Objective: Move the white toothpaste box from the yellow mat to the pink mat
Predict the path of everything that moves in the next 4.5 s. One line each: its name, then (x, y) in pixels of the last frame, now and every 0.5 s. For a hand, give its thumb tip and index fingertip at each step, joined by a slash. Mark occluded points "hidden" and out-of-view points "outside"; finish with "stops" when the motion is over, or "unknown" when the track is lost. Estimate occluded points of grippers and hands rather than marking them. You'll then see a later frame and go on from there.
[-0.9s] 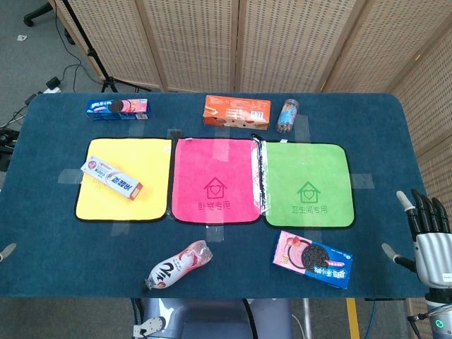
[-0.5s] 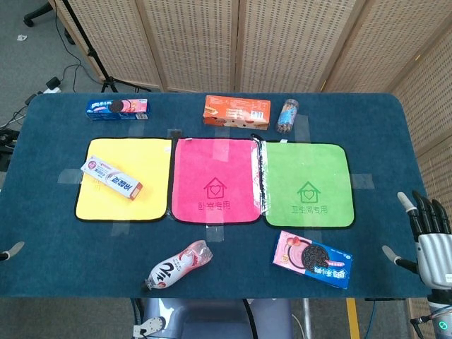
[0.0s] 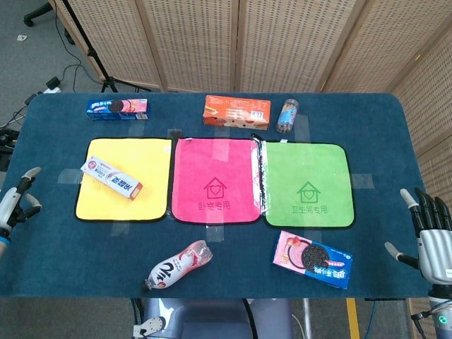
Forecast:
white toothpaste box: (112, 178) (112, 178) (117, 179) (139, 186) (152, 190) (152, 190) (152, 190) (173, 183) (195, 176) (208, 171)
left robot hand: (27, 196)/(40, 169) (45, 166)/(54, 143) (76, 166)/(86, 147) (108, 169)/(118, 149) (127, 164)/(132, 139) (124, 199)/(132, 153) (136, 197)/(150, 156) (163, 188)/(178, 149) (191, 182)/(207, 145) (210, 181)/(227, 145)
right robot hand: (386, 244)/(402, 190) (386, 242)/(400, 189) (386, 241)/(401, 188) (388, 241)/(406, 188) (392, 242)/(410, 188) (391, 242)/(409, 189) (390, 242)/(408, 188) (393, 240)/(413, 187) (397, 238)/(418, 185) (399, 237)/(422, 184)

